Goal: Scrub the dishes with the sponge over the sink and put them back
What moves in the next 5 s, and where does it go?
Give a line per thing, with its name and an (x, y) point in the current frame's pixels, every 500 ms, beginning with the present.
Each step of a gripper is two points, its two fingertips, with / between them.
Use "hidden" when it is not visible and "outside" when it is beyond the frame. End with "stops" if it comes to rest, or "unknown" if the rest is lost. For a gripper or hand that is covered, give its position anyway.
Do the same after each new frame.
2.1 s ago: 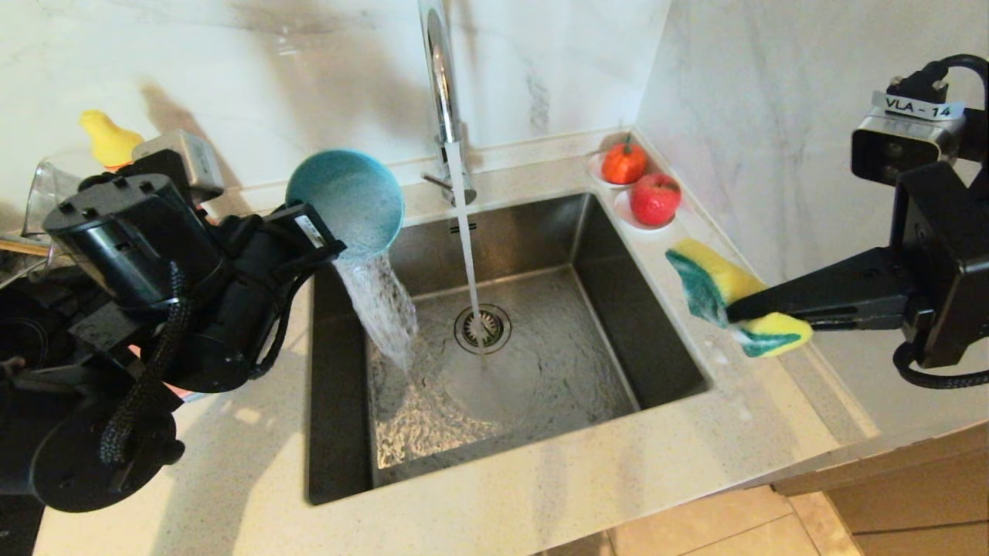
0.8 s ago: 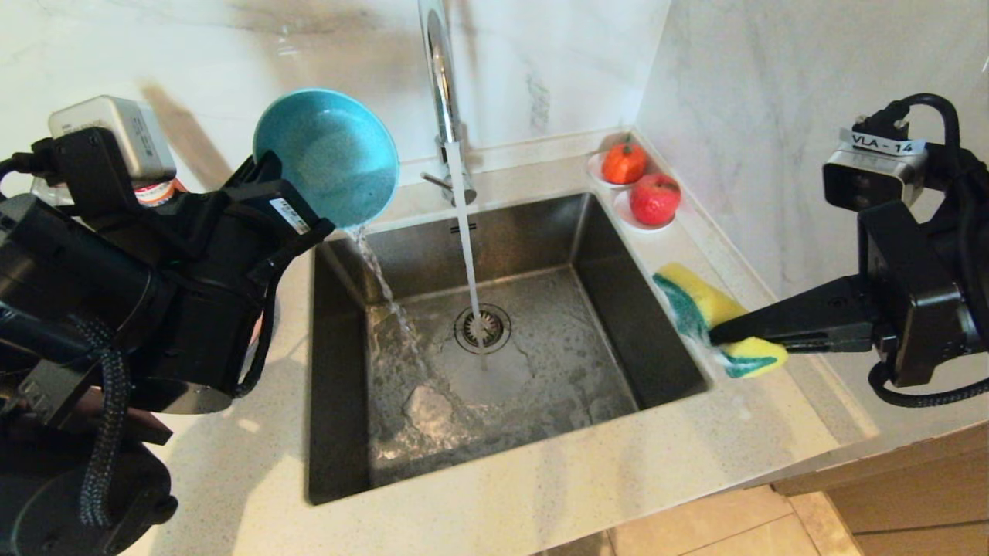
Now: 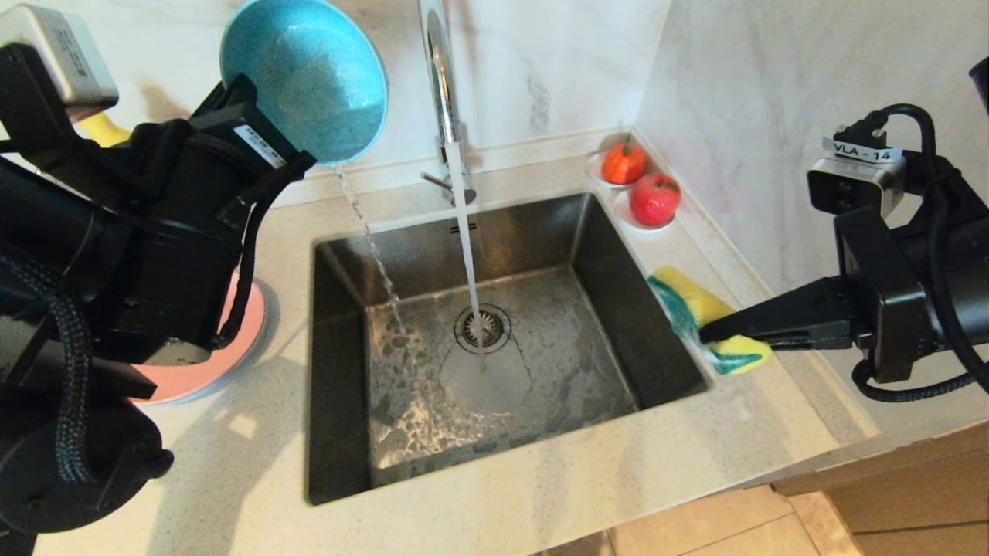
teal bowl: (303, 80) (291, 47) (280, 13) (288, 39) (323, 178) (277, 294) (174, 303) (67, 304) (34, 337) (6, 371) (0, 378)
robot's left gripper: (249, 89)/(250, 89) (212, 12)/(213, 12) outside (228, 38)/(230, 38) (270, 171)/(271, 171) (231, 291)/(232, 291) (124, 304)/(126, 303) (8, 328)/(9, 327) outside outside outside

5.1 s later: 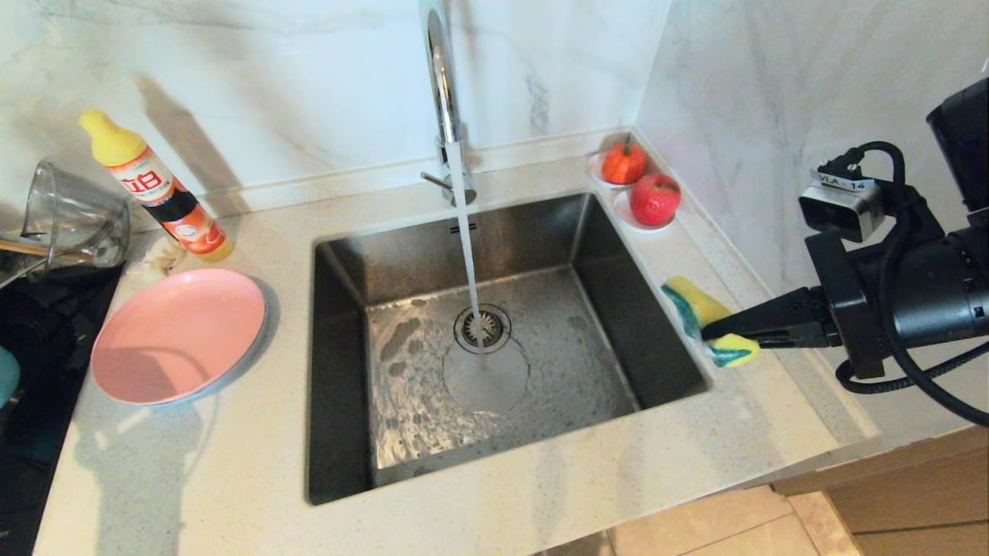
robot's left gripper: outside outside outside outside outside outside outside outside (30, 391)/(31, 390) (22, 399)/(76, 379) (15, 407)/(96, 383)

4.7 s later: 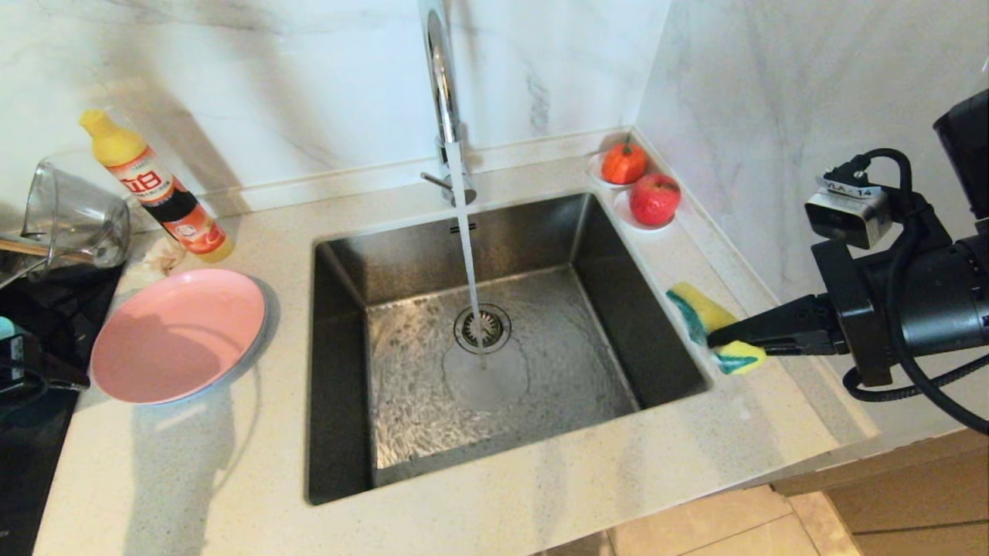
pink plate: (179, 335) (179, 335) (187, 327) (191, 325) (192, 324) (192, 324) (190, 325) (182, 330) (174, 334) (165, 331) (153, 318)
robot's left gripper: (18, 402)/(88, 379) (11, 412)/(99, 389) (16, 406)/(108, 379) (20, 392)/(110, 359) (44, 394)/(130, 358) (51, 392)/(136, 355) (55, 393)/(138, 356) (64, 387)/(127, 359) (94, 371)/(96, 370) (90, 365)/(92, 365) (69, 343)/(70, 343)

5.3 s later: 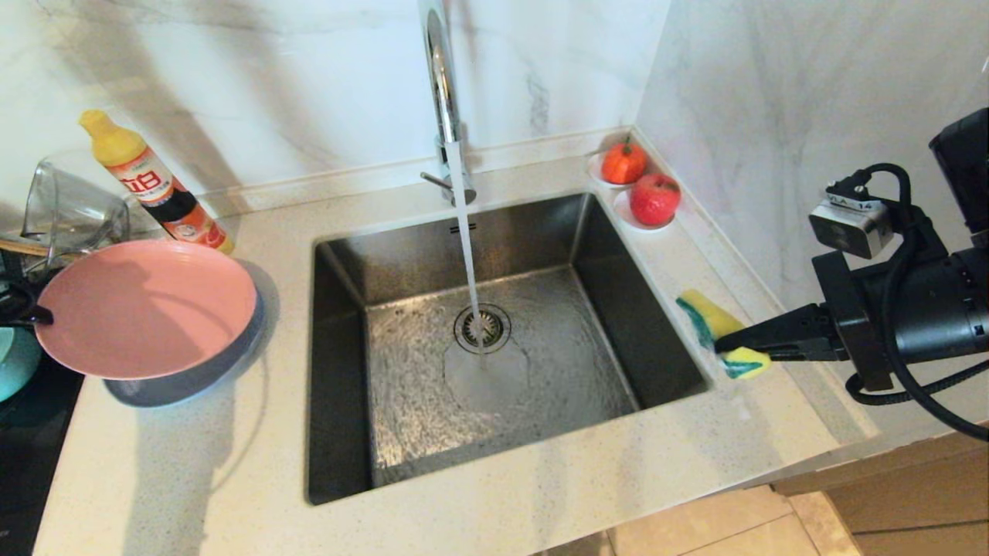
pink plate: (145, 309) (200, 294) (255, 280) (331, 259) (422, 259) (464, 266) (484, 294) (449, 284) (403, 242) (341, 208) (285, 178)
yellow and green sponge: (720, 334) (726, 332) (732, 330) (736, 329) (736, 329) (740, 326) (745, 323) (747, 327) (752, 340) (760, 354) (764, 359)
robot's left gripper: (48, 319)/(49, 318) (32, 297)/(33, 297) (100, 277)/(102, 276) (234, 265)/(235, 265) (337, 266)/(338, 265) (390, 273)/(390, 272) (416, 299)/(417, 298) (386, 286)/(387, 285) (323, 234)/(324, 234) (258, 210)/(259, 210) (169, 137)/(171, 137)
robot's right gripper: (729, 347)/(730, 348) (733, 348)/(734, 349) (741, 343)/(742, 344) (745, 341)/(746, 342) (745, 341)/(746, 343) (751, 338)/(752, 339) (755, 336)/(756, 337) (756, 339)/(756, 340) (759, 353)/(760, 354) (770, 369)/(771, 370) (774, 372)/(775, 373)

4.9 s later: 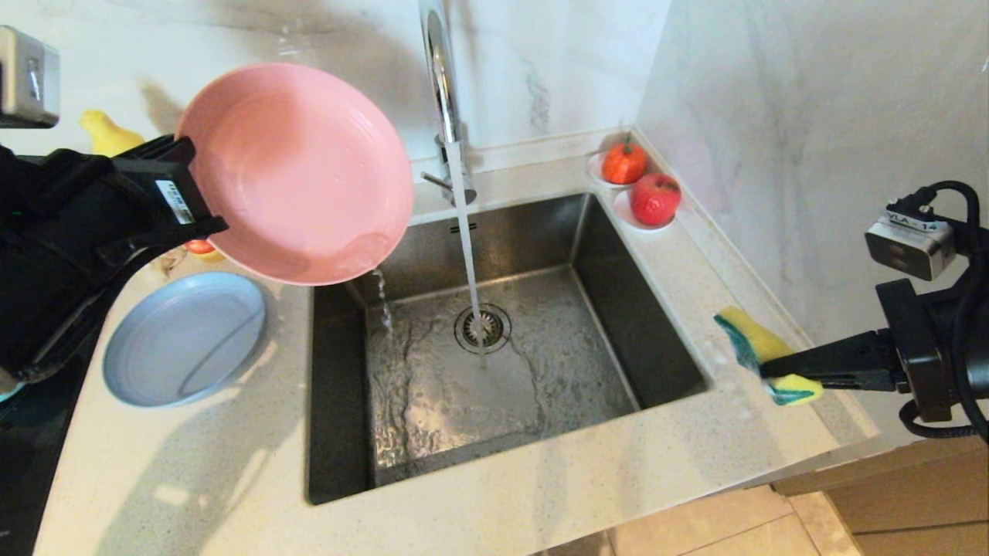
pink plate: (292, 175) (267, 189) (257, 205) (282, 253) (318, 381) (354, 410) (389, 439) (425, 410) (443, 381) (453, 375) (460, 376)
yellow and green sponge: (765, 358) (760, 360) (758, 361) (761, 355) (771, 324) (792, 229) (813, 134) (667, 198) (566, 268) (517, 306) (486, 331)
robot's left gripper: (189, 147)/(191, 147) (144, 146)/(146, 146) (115, 147)/(116, 147) (159, 177)/(160, 177) (203, 272)/(203, 272) (246, 332)/(247, 332) (297, 335)/(298, 336) (335, 333)/(336, 333) (358, 276)/(359, 276) (368, 282)/(369, 282) (375, 288)/(377, 288)
robot's right gripper: (775, 371)/(775, 372) (769, 374)/(770, 375) (765, 376)/(766, 377) (770, 373)/(771, 374) (781, 339)/(781, 340) (817, 253)/(817, 255) (826, 141)/(826, 143) (671, 208)/(672, 210) (560, 282)/(562, 283) (507, 319)/(509, 320) (496, 339)/(498, 339)

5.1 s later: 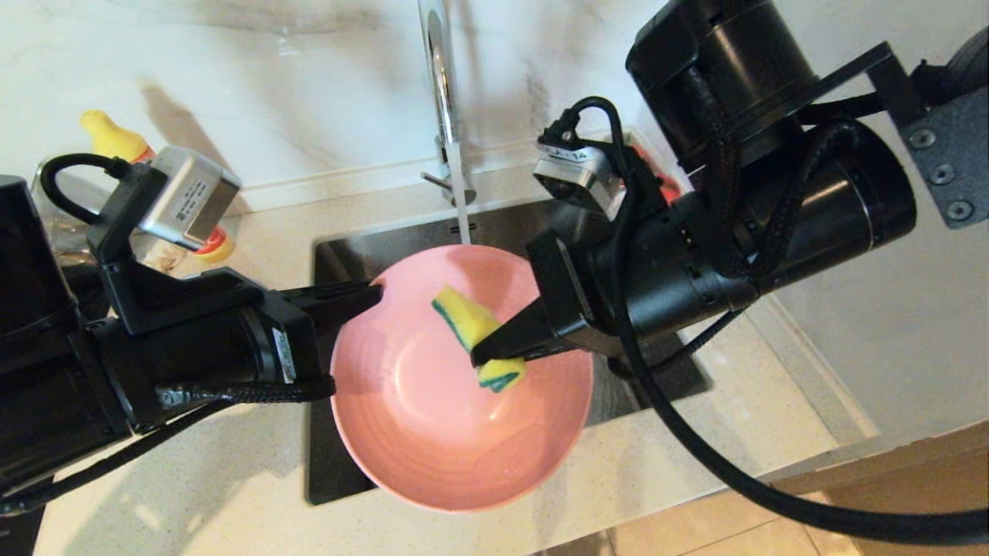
pink plate: (462, 377) (463, 369) (465, 361) (465, 357) (466, 359) (465, 353) (462, 328) (464, 335) (468, 349) (469, 360) (470, 368)
yellow and green sponge: (477, 338) (454, 375) (430, 412) (448, 382) (482, 339) (518, 312) (533, 347) (486, 376) (450, 390) (437, 385) (427, 381)
robot's left gripper: (376, 288)/(377, 289) (379, 293)/(380, 293) (380, 278)/(381, 278) (377, 275)/(378, 275) (375, 278)/(376, 278) (372, 271)/(373, 272) (366, 247)/(367, 247) (372, 261)/(373, 262) (382, 277)/(383, 277) (384, 285)/(385, 285) (377, 288)/(378, 288)
robot's right gripper: (482, 353)/(484, 354) (445, 390)/(447, 390) (433, 437)/(435, 437) (462, 395)/(464, 395) (503, 341)/(505, 342) (537, 317)/(538, 318) (555, 363)/(557, 363) (495, 390)/(497, 391) (442, 410)/(444, 410) (420, 421)/(422, 421) (452, 364)/(454, 365)

